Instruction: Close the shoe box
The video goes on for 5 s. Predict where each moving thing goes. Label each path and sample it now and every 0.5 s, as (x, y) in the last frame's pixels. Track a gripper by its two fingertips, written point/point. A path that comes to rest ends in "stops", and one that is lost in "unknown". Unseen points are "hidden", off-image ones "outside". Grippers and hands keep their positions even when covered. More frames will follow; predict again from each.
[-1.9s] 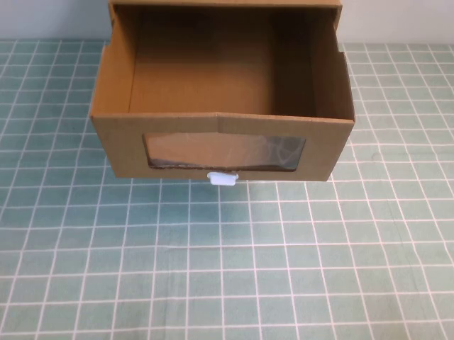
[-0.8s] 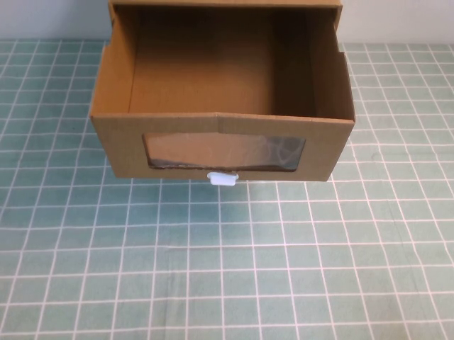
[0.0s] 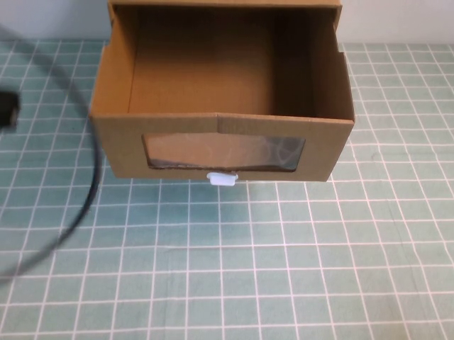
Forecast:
brown cardboard shoe box drawer: (223, 93) (223, 93) (224, 94) (224, 94) (224, 94) (224, 94) (225, 88) (227, 73) (226, 60) (226, 54) (226, 47)
right gripper: outside outside outside outside outside (270, 188)/(268, 176) (225, 133)/(224, 120) (218, 76)/(218, 65) (216, 44)/(216, 33) outside outside

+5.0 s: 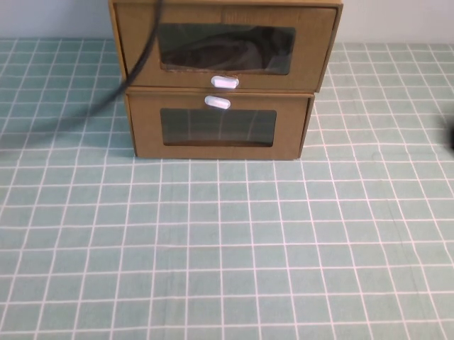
right gripper: outside outside outside (442, 327)/(452, 315) (447, 337)/(453, 327) outside outside outside outside outside outside

